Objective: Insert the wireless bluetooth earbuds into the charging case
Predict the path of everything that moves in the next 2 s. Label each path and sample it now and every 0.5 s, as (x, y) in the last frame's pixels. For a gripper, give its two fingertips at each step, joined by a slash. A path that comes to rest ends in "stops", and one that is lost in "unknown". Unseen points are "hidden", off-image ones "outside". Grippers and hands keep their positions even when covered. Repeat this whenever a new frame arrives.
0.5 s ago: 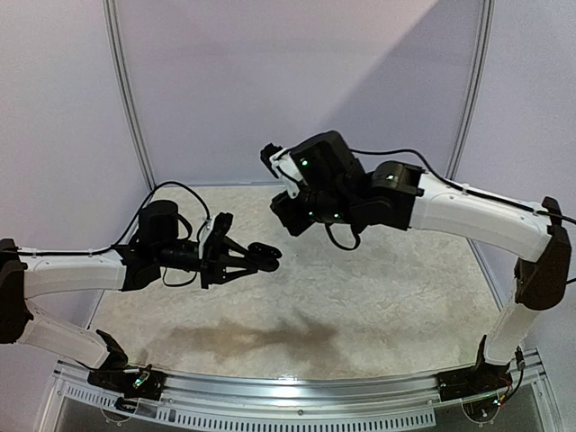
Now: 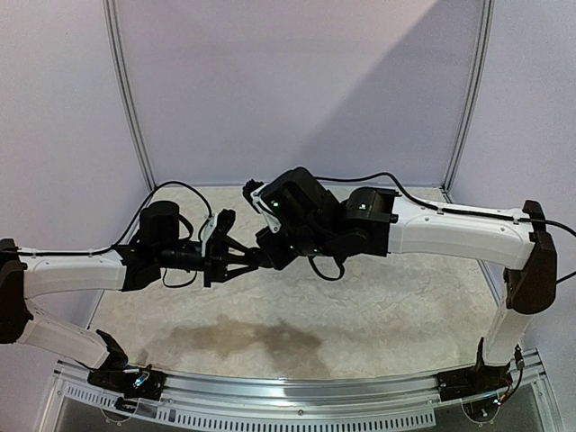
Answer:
robot's left gripper: (257, 257)/(258, 265) (258, 249)/(260, 256) (262, 251)/(267, 251) (245, 254)/(267, 246) (191, 197)/(217, 202)
robot's right gripper: (260, 243)/(272, 233) (337, 218)/(355, 214) (379, 250)/(405, 251) (386, 238)/(420, 246) (439, 211)/(462, 229)

